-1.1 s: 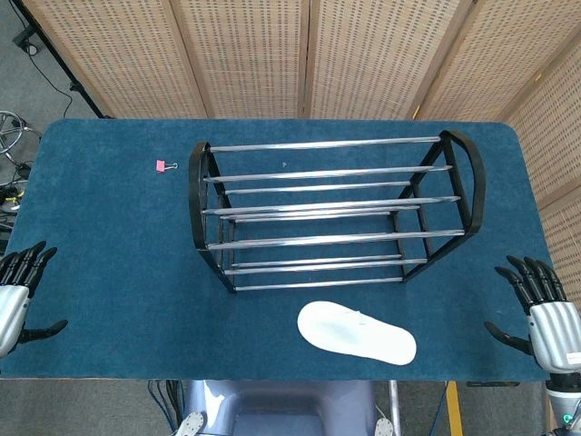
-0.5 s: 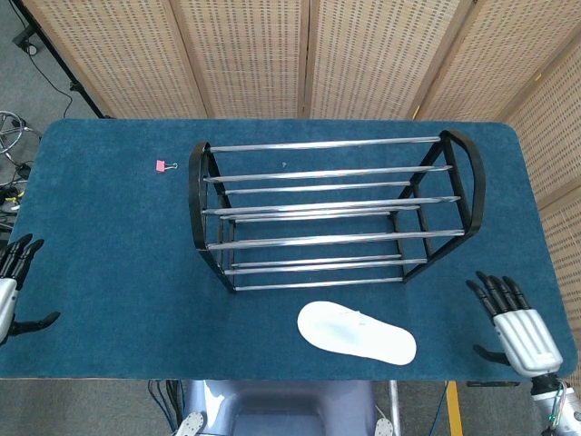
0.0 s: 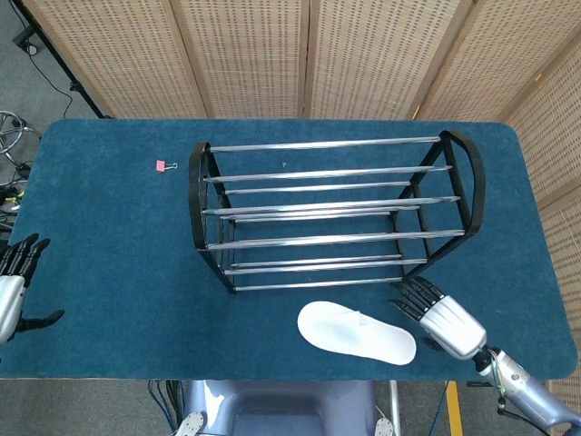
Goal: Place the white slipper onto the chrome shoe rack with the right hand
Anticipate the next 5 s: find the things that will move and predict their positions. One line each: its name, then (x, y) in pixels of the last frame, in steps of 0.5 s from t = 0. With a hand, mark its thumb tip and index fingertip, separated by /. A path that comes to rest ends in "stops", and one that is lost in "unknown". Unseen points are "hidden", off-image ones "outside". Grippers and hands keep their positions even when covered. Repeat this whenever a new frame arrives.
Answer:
white slipper: (356, 333) (356, 333) (356, 333) (356, 334) (356, 333) (353, 327) (345, 316) (338, 307) (332, 298) (331, 287) (331, 273)
right robot hand: (423, 340)/(389, 301) (382, 335)/(346, 308) (363, 338)/(328, 317) (358, 340)/(326, 322) (358, 340)/(332, 323) (357, 332)/(335, 314) (350, 316)/(333, 298) (343, 304)/(329, 287) (338, 293)/(325, 274) (337, 279)/(325, 261) (338, 264)/(329, 246)

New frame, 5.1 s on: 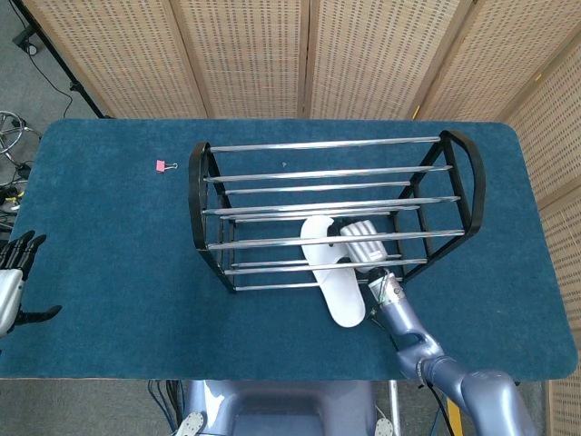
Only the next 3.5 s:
white slipper: (331, 270) (340, 253) (341, 250) (338, 259) stops
right robot hand: (339, 261)/(330, 243) (345, 246)/(340, 226) (341, 249)/(336, 199) (335, 258)/(335, 196) (337, 265)/(334, 207) (341, 281)/(336, 226) (353, 313)/(341, 261) (366, 337)/(343, 290)

